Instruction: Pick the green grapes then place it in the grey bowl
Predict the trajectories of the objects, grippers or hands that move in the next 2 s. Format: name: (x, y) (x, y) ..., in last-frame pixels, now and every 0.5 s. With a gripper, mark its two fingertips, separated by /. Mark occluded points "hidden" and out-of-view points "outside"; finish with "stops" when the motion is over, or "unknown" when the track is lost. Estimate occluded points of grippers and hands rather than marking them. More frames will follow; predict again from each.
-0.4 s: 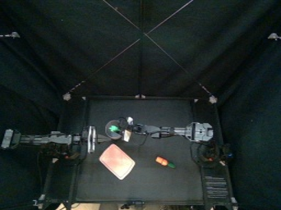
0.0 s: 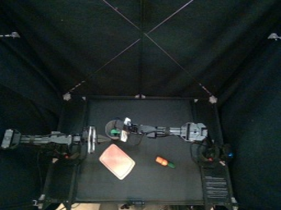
right gripper: (115, 127)/(114, 135) (119, 126)/(118, 136) (133, 129)/(133, 140) (137, 133)/(138, 144) (142, 138)/(142, 148)

